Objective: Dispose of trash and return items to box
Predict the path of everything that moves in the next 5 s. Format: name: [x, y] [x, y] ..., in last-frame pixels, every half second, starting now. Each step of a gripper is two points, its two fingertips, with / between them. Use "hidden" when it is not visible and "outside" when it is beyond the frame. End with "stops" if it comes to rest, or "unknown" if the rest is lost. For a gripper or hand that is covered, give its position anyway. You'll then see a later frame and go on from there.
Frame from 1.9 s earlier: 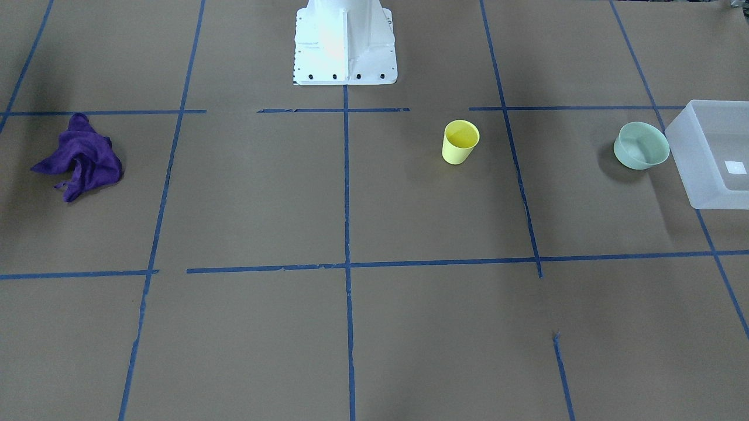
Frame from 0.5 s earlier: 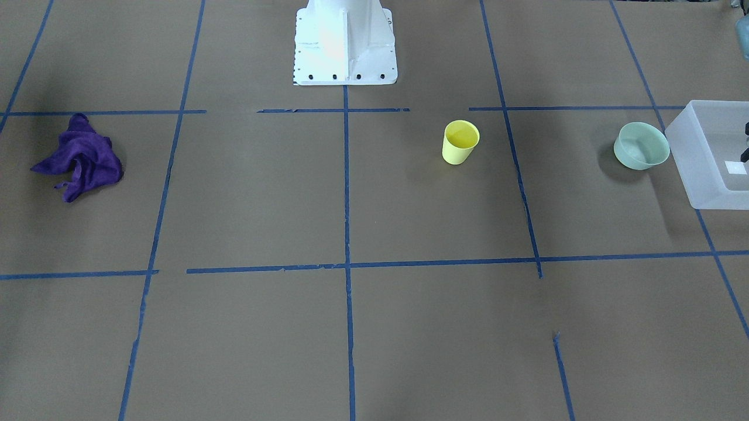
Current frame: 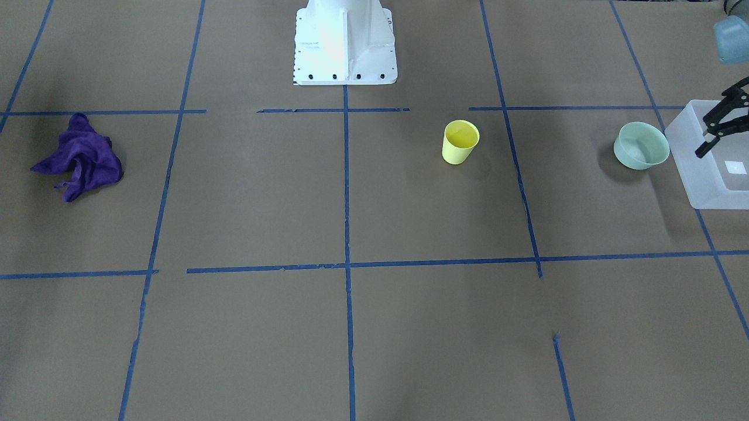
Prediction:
yellow cup: [460, 141] [460, 141] [460, 141] [460, 141] [460, 141] [460, 141] [461, 142] [466, 144] [522, 144] [638, 142] [748, 140]
robot's left gripper: outside/[699, 157] [629, 152]/[587, 132] [556, 140]/[523, 131] [540, 133]/[507, 129] [495, 133]/[466, 133] [491, 141]/[466, 141] [481, 140]/[461, 140] [470, 140]/[469, 140] [517, 154]/[516, 154] [658, 152]/[657, 152] outside

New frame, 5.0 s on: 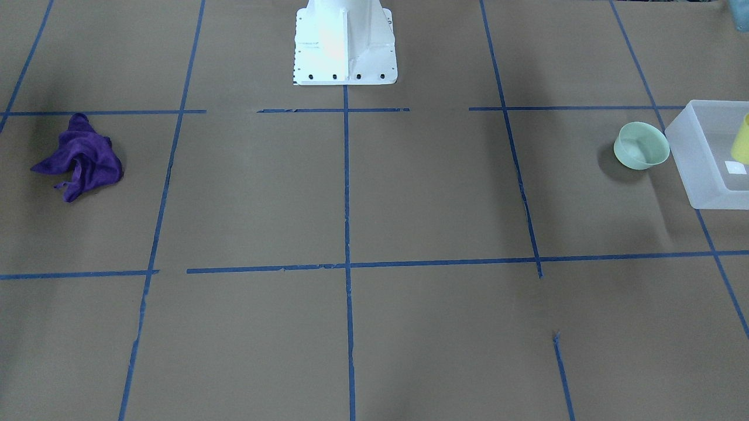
yellow cup: [748, 140] hidden hidden [715, 129] stops
purple cloth: [82, 159] [82, 159] [82, 159] [82, 159] [82, 159] [82, 159] [82, 159] [82, 159] [82, 159] [73, 165] [64, 171]
robot's left gripper: outside outside outside [724, 139]/[722, 138] [739, 143]/[711, 127] outside/[722, 133] outside outside outside stops
robot's right gripper: outside outside outside outside outside outside [41, 168]/outside [97, 156]/[53, 162] [101, 154]/[68, 158] [87, 157]/[80, 158] [56, 162]/[51, 163]

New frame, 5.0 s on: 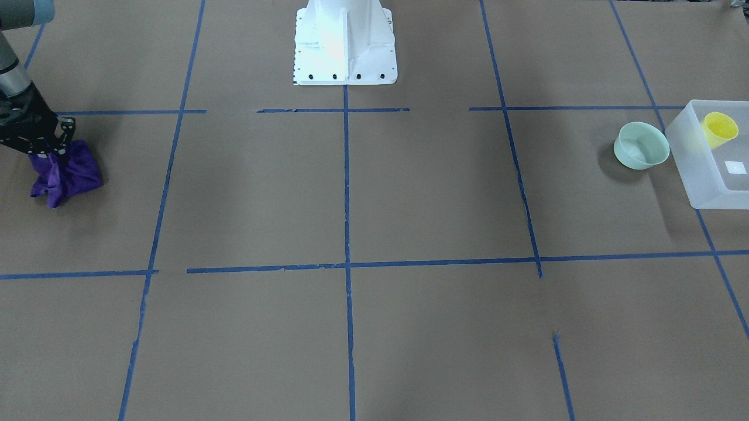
robot's left gripper: outside outside outside outside outside/[739, 139] [714, 149]/[670, 136] [661, 153]/[624, 144] [645, 151]/[612, 144] [638, 149]/[612, 143] [623, 147]/[620, 147] [618, 143]/[617, 143]
robot's right gripper: [61, 162]/[56, 163] outside outside outside outside outside stops

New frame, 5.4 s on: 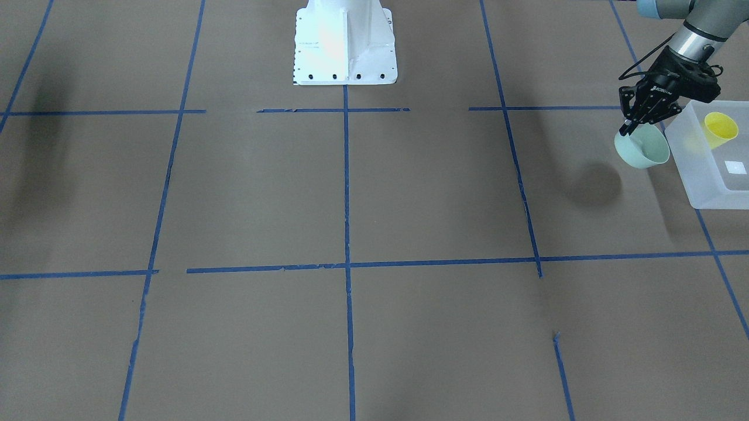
pale green bowl: [641, 145] hidden hidden [748, 175] [747, 170] [737, 167] [723, 173] stops
robot's left gripper: [625, 136]/[624, 135] [728, 140]/[727, 139] outside outside [740, 155]/[739, 155] [739, 149]/[737, 149] outside/[721, 145] [744, 137]/[699, 121] [748, 112]/[709, 100] outside/[722, 91] outside

